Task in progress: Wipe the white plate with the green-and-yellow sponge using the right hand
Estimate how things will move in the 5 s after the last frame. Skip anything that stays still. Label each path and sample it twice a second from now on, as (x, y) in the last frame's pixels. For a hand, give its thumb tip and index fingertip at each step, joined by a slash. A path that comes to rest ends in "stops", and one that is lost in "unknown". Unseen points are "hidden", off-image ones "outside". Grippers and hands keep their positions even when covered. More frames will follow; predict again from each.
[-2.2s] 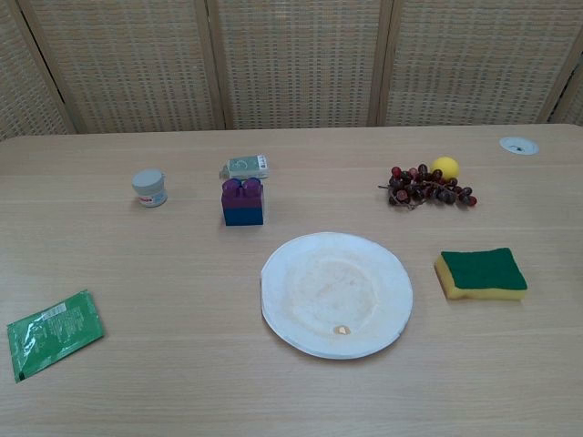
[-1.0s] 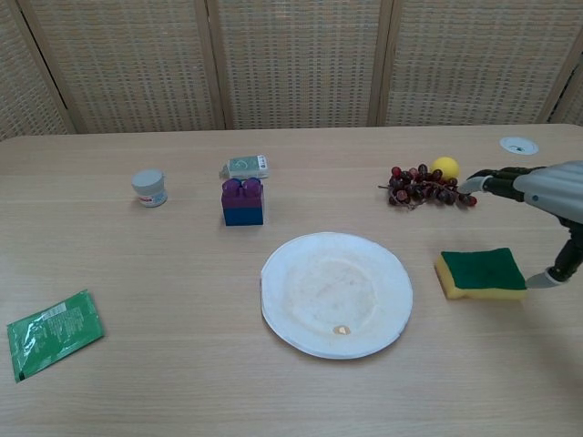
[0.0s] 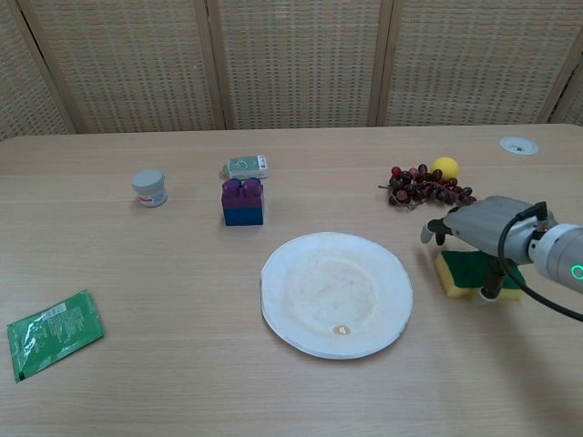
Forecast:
green-and-yellow sponge: (481, 274) (465, 264) (435, 263) (365, 300) (329, 317) (309, 315) (306, 317) (312, 320) (321, 318) (339, 316) (337, 328)
right robot hand: (476, 302)/(424, 239) (451, 283)/(416, 242) (413, 273)/(388, 247) (346, 315)/(314, 290) (308, 333)/(281, 312) (286, 322)/(265, 308) (281, 318)/(264, 308) (287, 320)/(271, 310) (297, 319)/(281, 310) (313, 315)/(299, 308) (312, 327)/(298, 318)

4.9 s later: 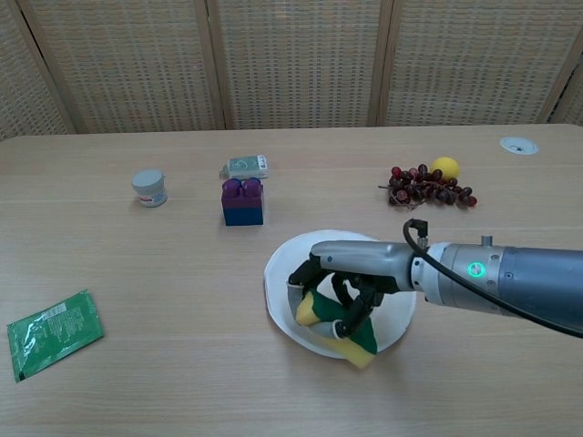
green-and-yellow sponge: (337, 328) (339, 327) (319, 309) (322, 328) (314, 318) (306, 310) (314, 319) (342, 258) (455, 209) (480, 243) (465, 268)
right robot hand: (312, 328)/(297, 319) (314, 326)/(300, 318) (294, 308)/(281, 300) (295, 328)/(282, 319) (288, 318)/(275, 310) (280, 311)/(267, 302) (288, 322)/(275, 312) (317, 256)/(306, 250) (430, 209)/(419, 202) (455, 245)/(443, 237) (465, 277)/(414, 194)

